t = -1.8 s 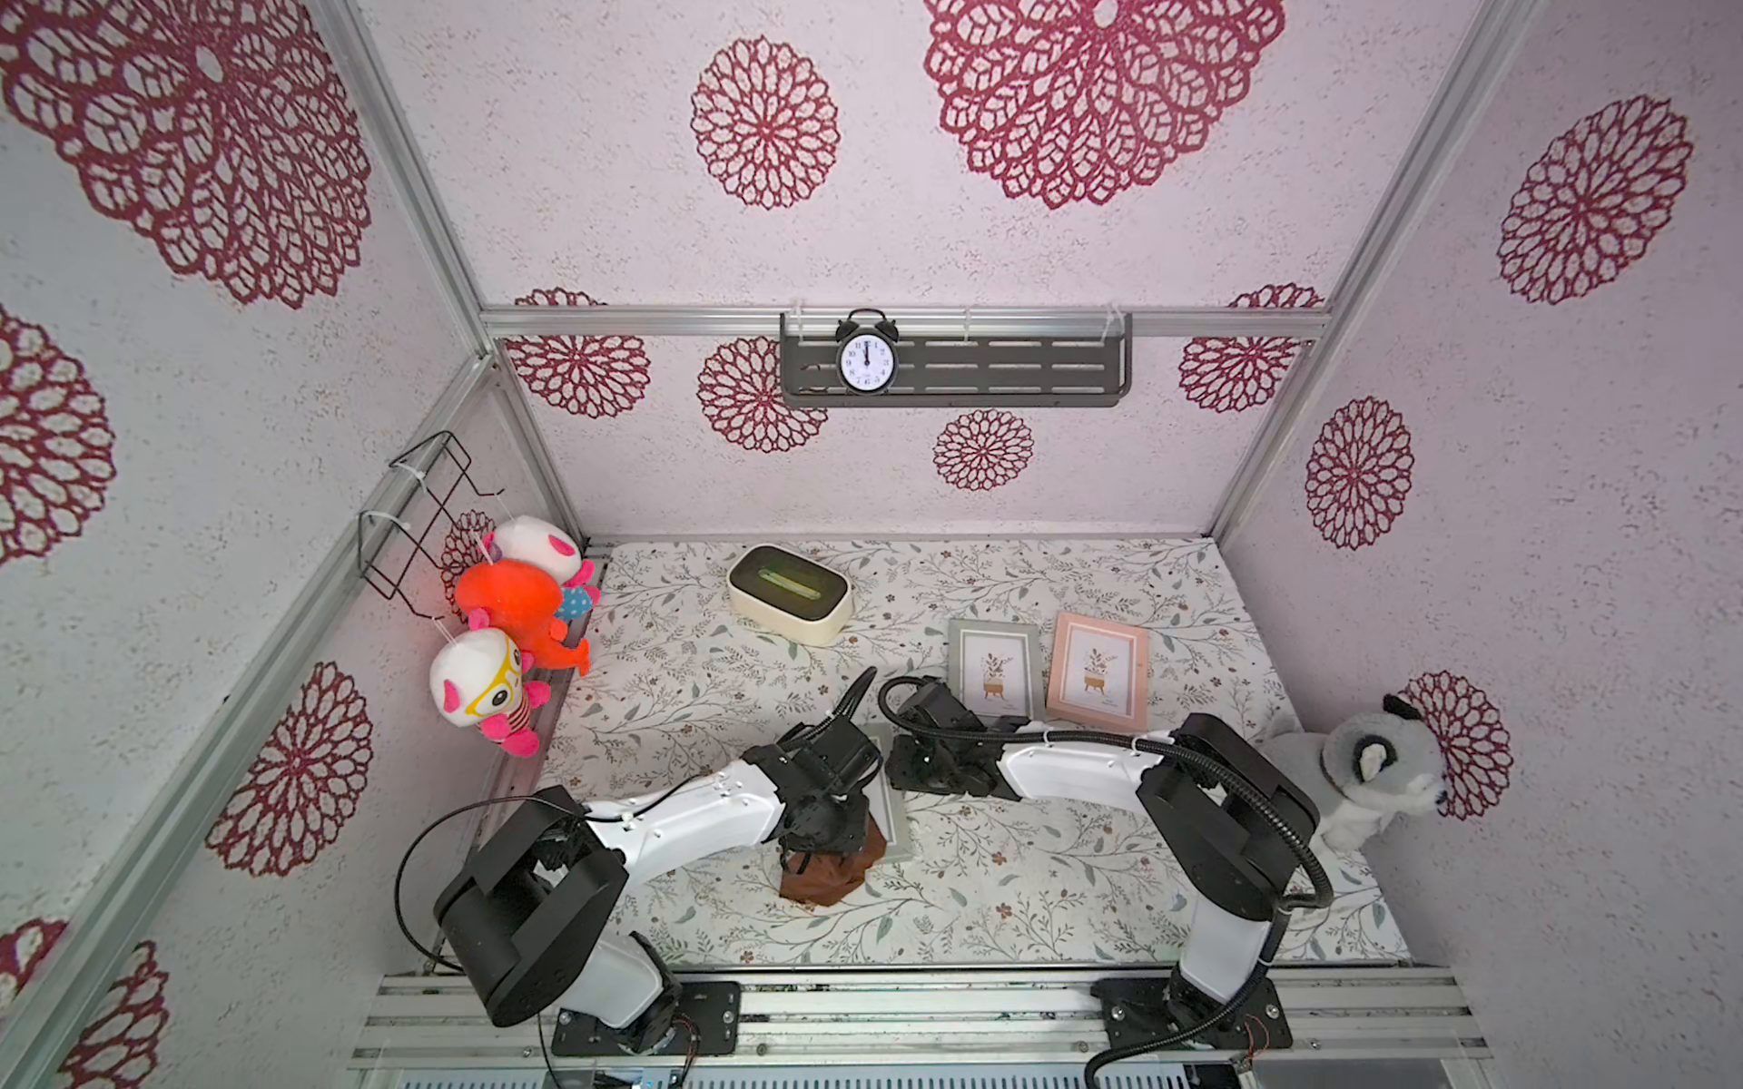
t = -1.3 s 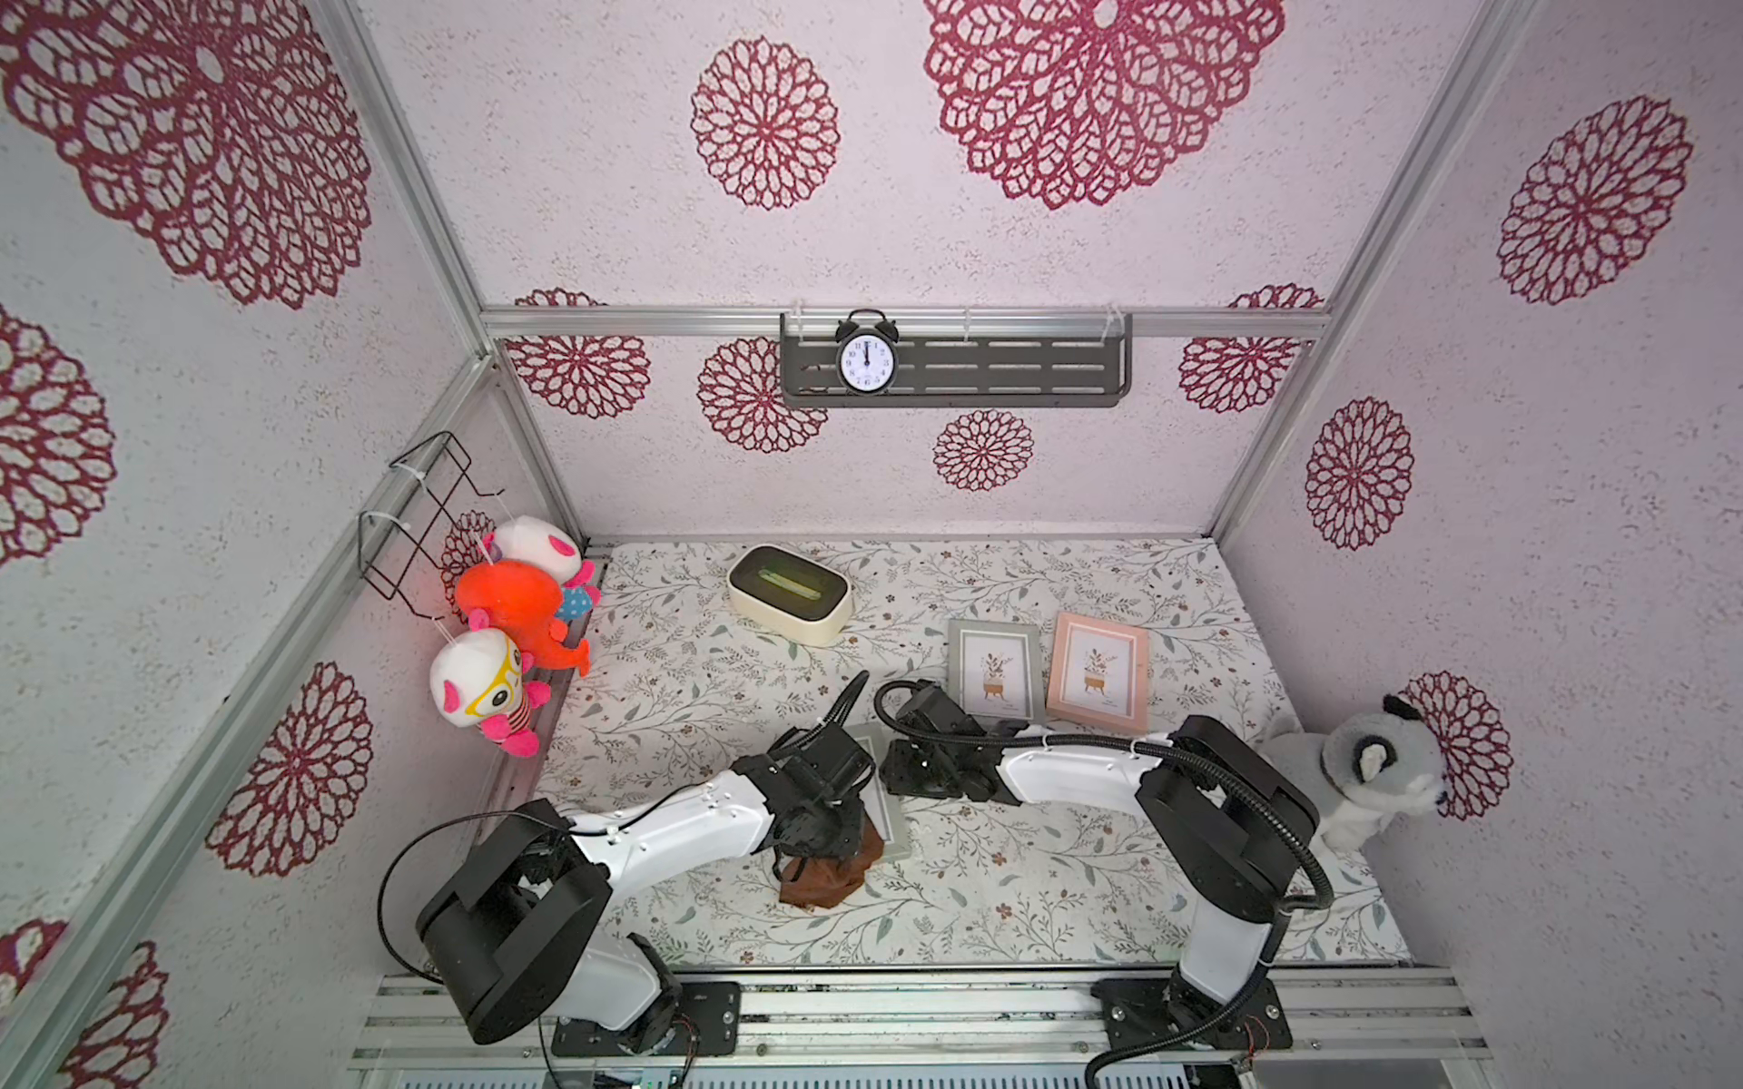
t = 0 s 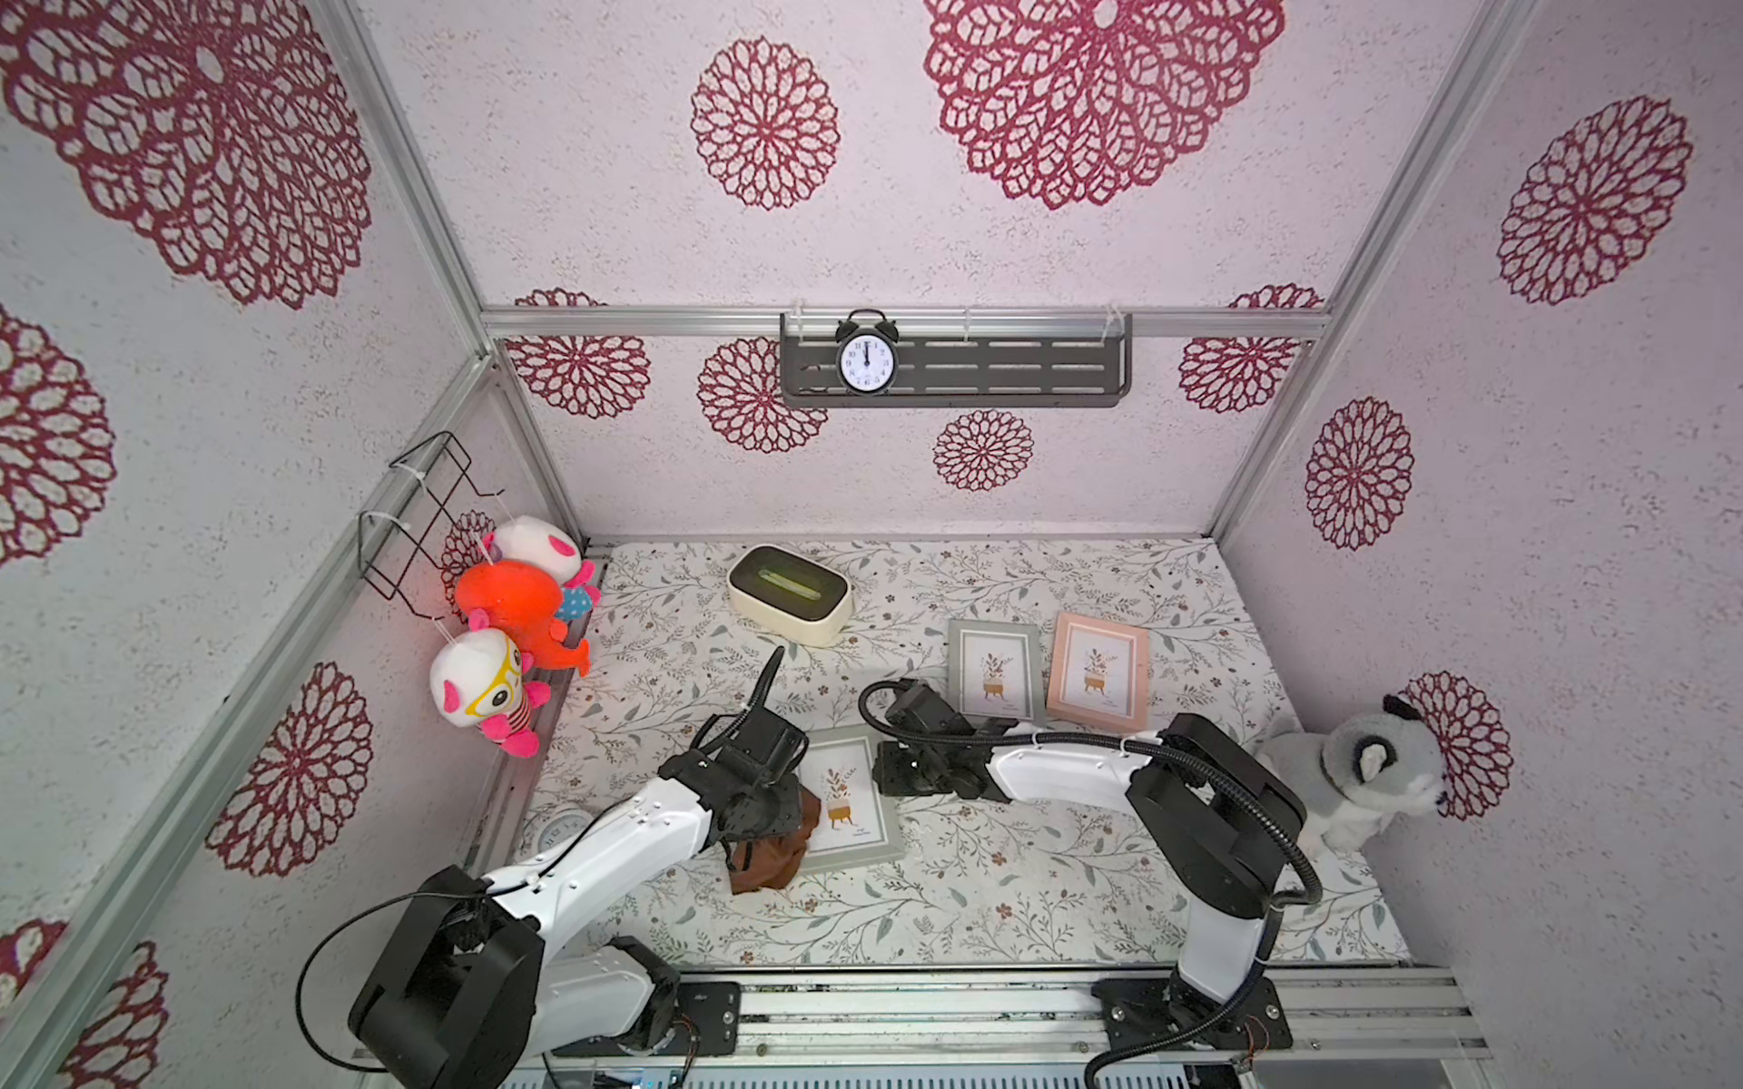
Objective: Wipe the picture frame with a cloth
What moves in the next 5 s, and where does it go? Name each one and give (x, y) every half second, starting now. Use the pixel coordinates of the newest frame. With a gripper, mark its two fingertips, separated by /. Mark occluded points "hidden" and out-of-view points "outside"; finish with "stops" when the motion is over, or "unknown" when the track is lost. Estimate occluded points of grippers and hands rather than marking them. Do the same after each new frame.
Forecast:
brown cloth: (771, 841) (776, 784) (766, 723) (752, 708) (741, 708) (751, 703) (794, 694) (846, 704) (871, 741) (892, 769) (893, 761)
green-grey picture frame: (842, 800) (836, 803) (818, 807) (785, 814) (765, 822) (744, 833) stops
robot's left gripper: (774, 813)/(780, 813) (776, 753)/(781, 752) (759, 677)/(764, 675) (743, 681)/(748, 679) (731, 681)/(736, 679) (735, 681)/(740, 679) (794, 674)/(799, 673) (865, 694)/(868, 692) (893, 739)/(912, 732) (877, 748)/(903, 735) (889, 743)/(892, 741)
robot's right gripper: (874, 776)/(887, 776) (871, 777)/(885, 777) (851, 783)/(869, 782) (807, 796)/(831, 795) (805, 837)/(831, 835) (792, 856)/(820, 852) (870, 796)/(910, 796) (915, 750)/(966, 756) (936, 761)/(990, 773) (900, 761)/(953, 770) (921, 728)/(976, 738)

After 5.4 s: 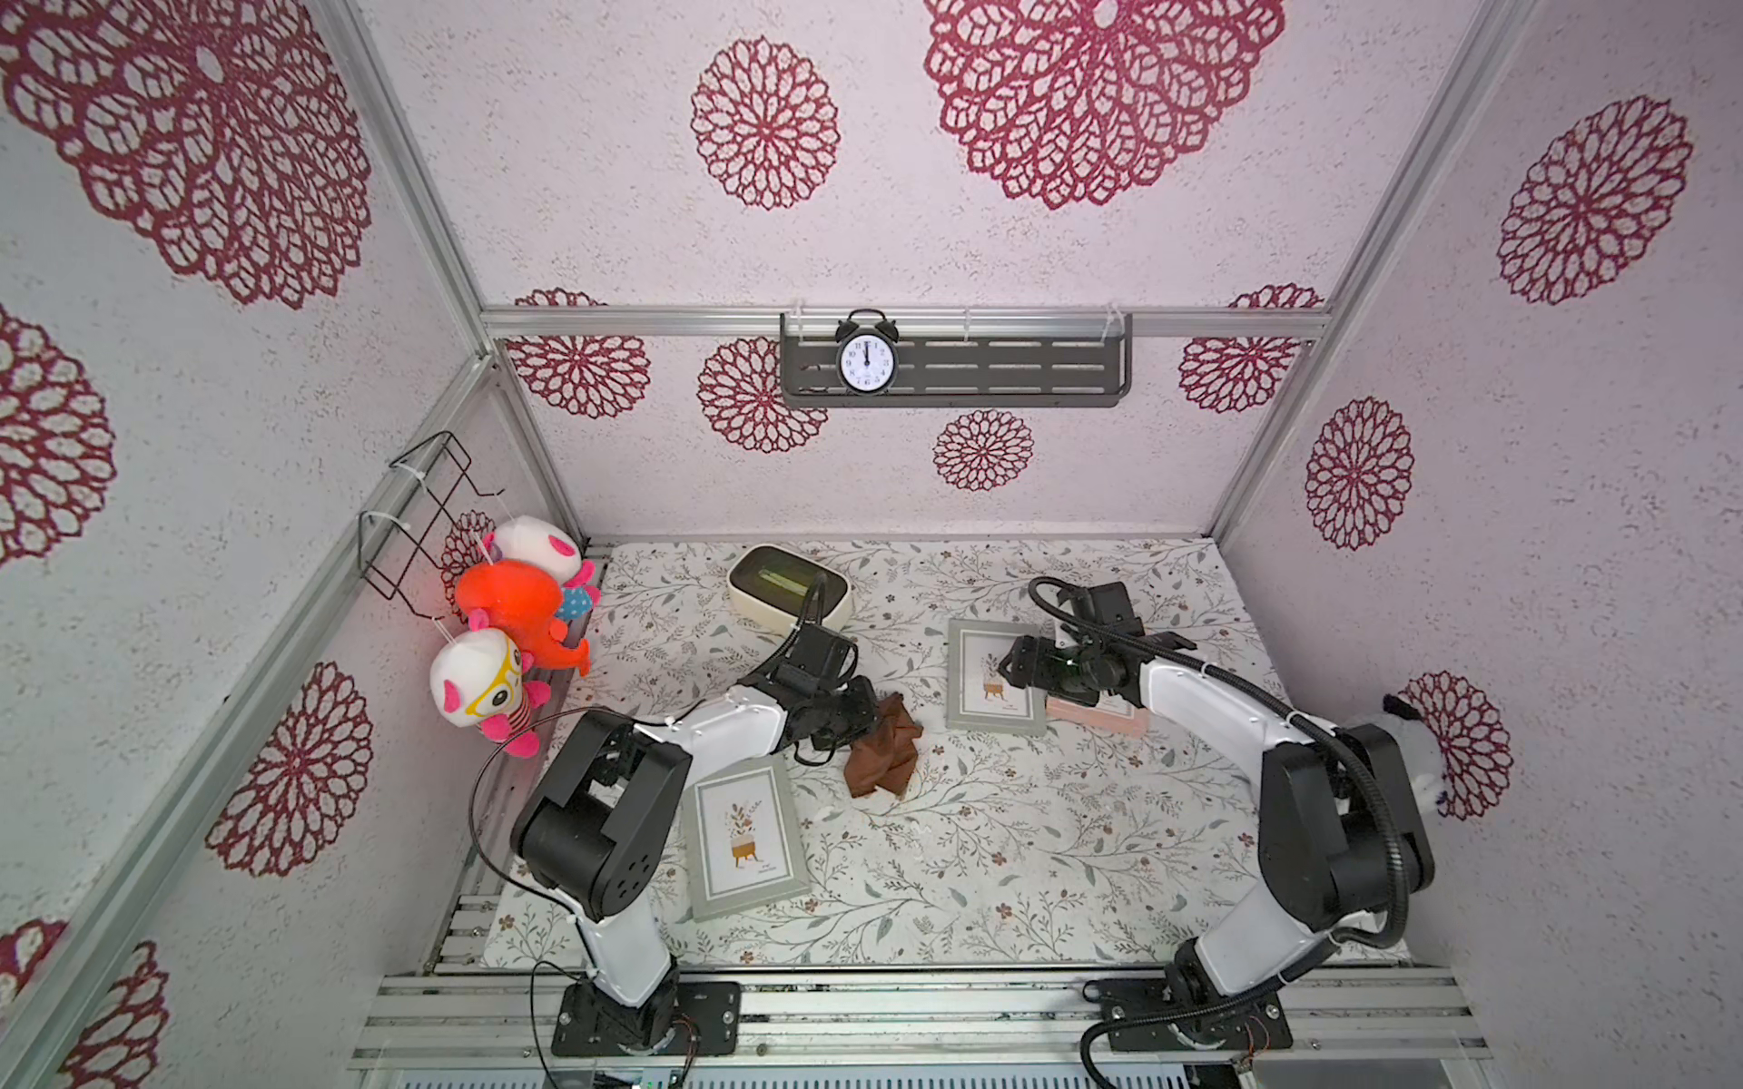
brown cloth: (882, 746) (874, 739) (868, 735) (860, 732) (846, 727) (836, 727) (844, 742) (844, 768) (845, 769) (853, 765) (861, 772)
grey picture frame: (994, 675) (994, 675) (992, 675) (971, 678) (936, 700) (913, 743) (908, 760) stops
robot's left gripper: (877, 720)/(880, 718) (873, 700)/(875, 698) (862, 710)/(865, 708) (856, 707)/(859, 705) (833, 698)/(835, 696) (823, 699)/(826, 697) (849, 716)/(853, 715) (854, 744)/(857, 743) (855, 747)/(859, 747) (865, 739)/(869, 739) (877, 767)/(881, 767)
robot's right gripper: (1000, 668)/(1046, 681) (1005, 638)/(1046, 648) (1006, 651)/(1043, 660) (991, 666)/(1015, 670) (957, 694)/(974, 695) (939, 734)/(956, 734) (932, 757)/(956, 757) (934, 751)/(961, 752) (931, 725)/(948, 726) stops

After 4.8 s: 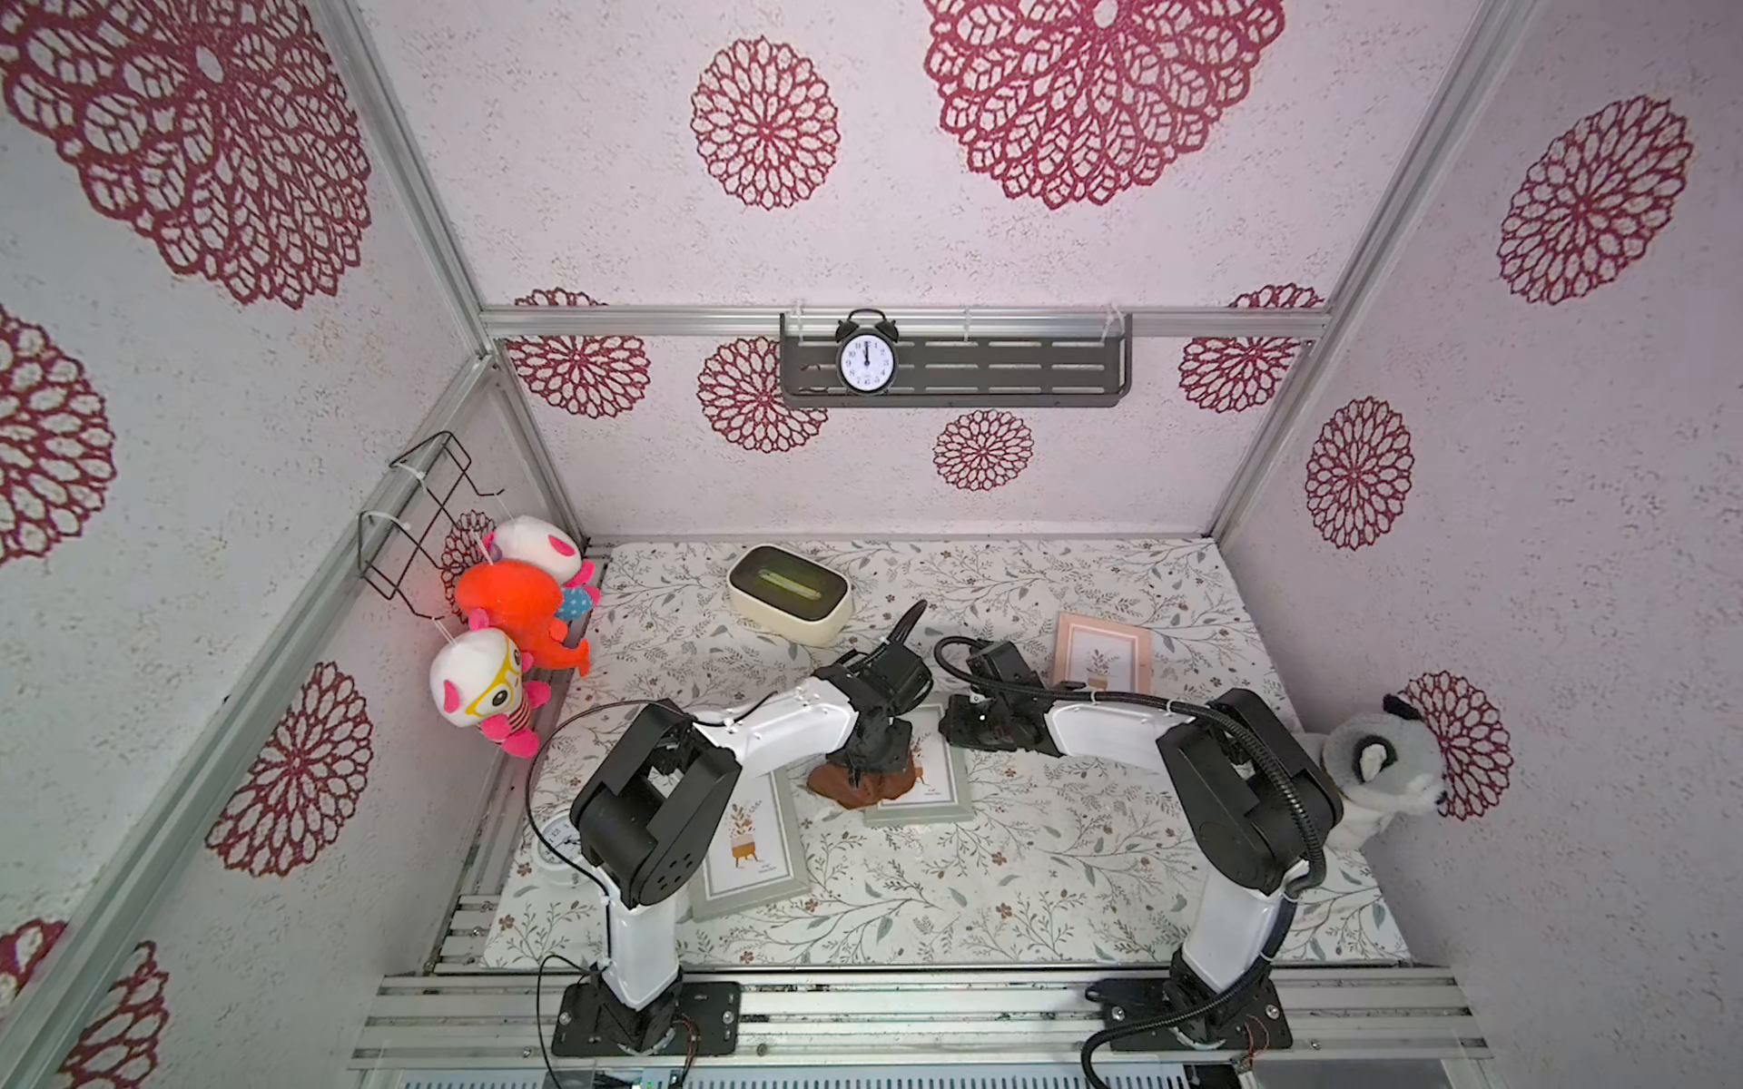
brown cloth: (863, 776) (858, 764) (852, 753) (864, 761) (871, 770) (853, 767) (836, 738) (836, 713) (841, 724) (839, 712) (849, 695)
grey picture frame: (912, 760) (906, 757) (897, 753) (886, 751) stops
robot's left gripper: (877, 761)/(881, 762) (866, 736)/(869, 736) (862, 727)/(866, 727) (870, 744)/(874, 744) (884, 767)/(887, 767) (878, 766)/(881, 765) (832, 716)/(836, 715) (854, 664)/(857, 664) (869, 689)/(873, 689) (829, 703)/(833, 703) (875, 669)/(878, 669)
robot's right gripper: (942, 728)/(955, 730) (941, 725)/(953, 727) (939, 727)/(948, 729) (932, 722)/(948, 725) (924, 727)/(942, 730) (916, 739)/(929, 740) (911, 735)/(926, 737) (908, 739)/(924, 740) (912, 751)/(927, 752) stops

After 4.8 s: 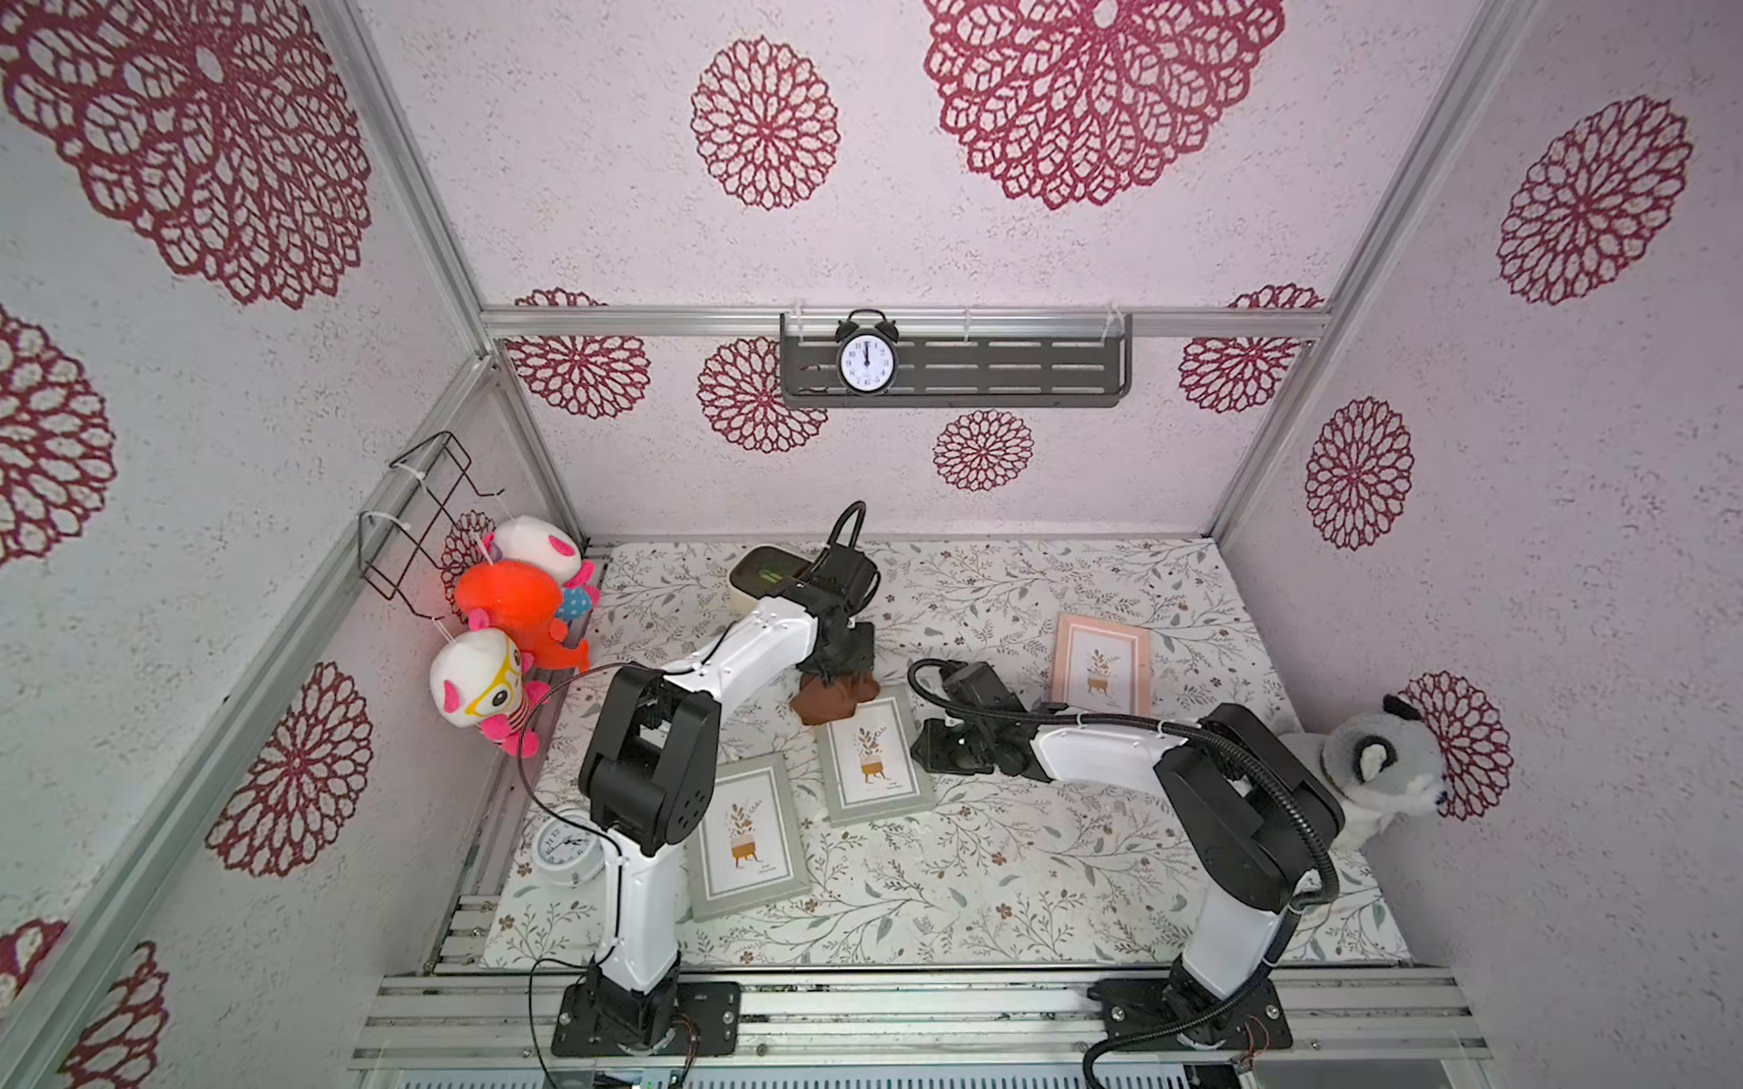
brown cloth: (833, 692) (866, 700) (860, 694) (865, 696) (817, 702) (823, 747) (836, 741) (845, 727) (864, 713) stops
robot's left gripper: (846, 662)/(850, 662) (880, 680)/(883, 680) (836, 671)/(840, 671) (886, 678)/(889, 679) (820, 672)/(824, 672) (835, 732)/(838, 732) (848, 730)/(852, 730) (857, 721)/(860, 721) (879, 708)/(883, 708) stops

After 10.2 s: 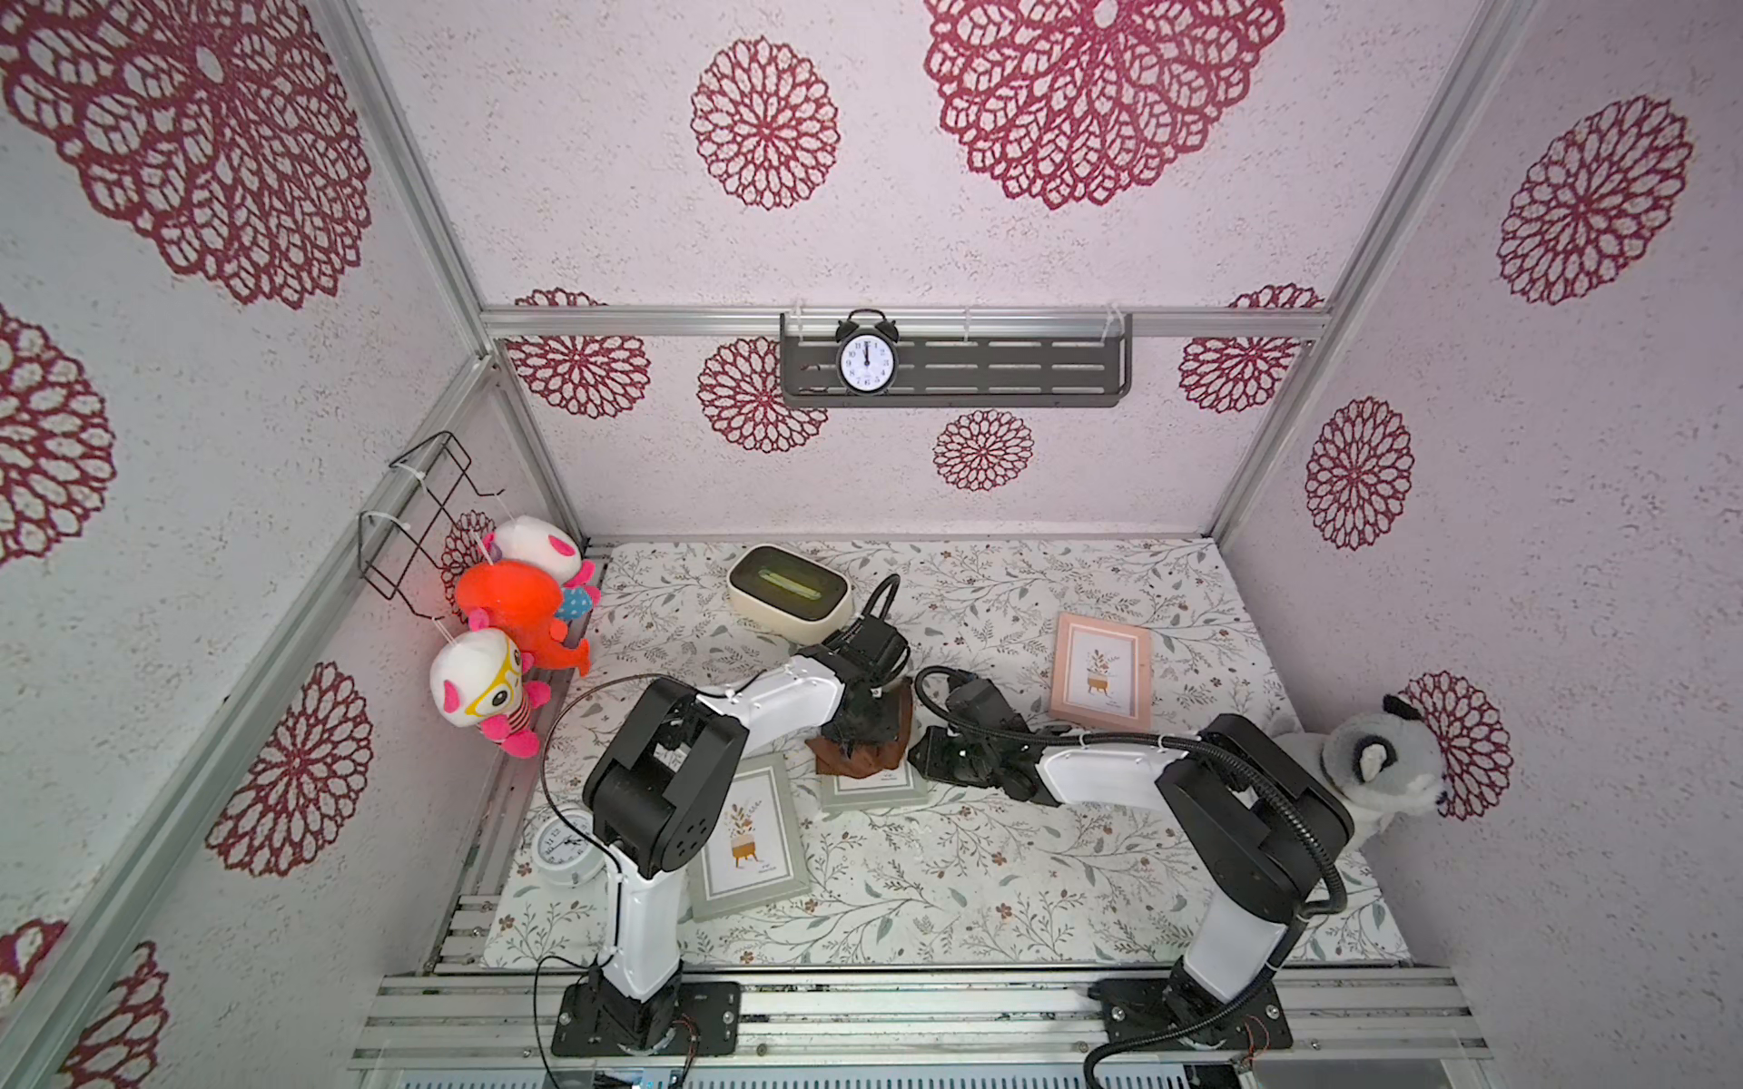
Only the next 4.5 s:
brown cloth: (863, 735) (836, 735) (817, 735) (838, 731) (855, 729) (854, 737) (844, 750) (814, 744) (799, 774) (802, 793)
robot's left gripper: (871, 730)/(874, 731) (834, 689)/(838, 689) (824, 731)/(827, 731) (865, 720)/(869, 720) (868, 734)/(871, 734) (869, 723)/(873, 723) (861, 756)/(865, 756) (805, 731)/(809, 730) (805, 762)/(809, 761) (809, 781)/(813, 781)

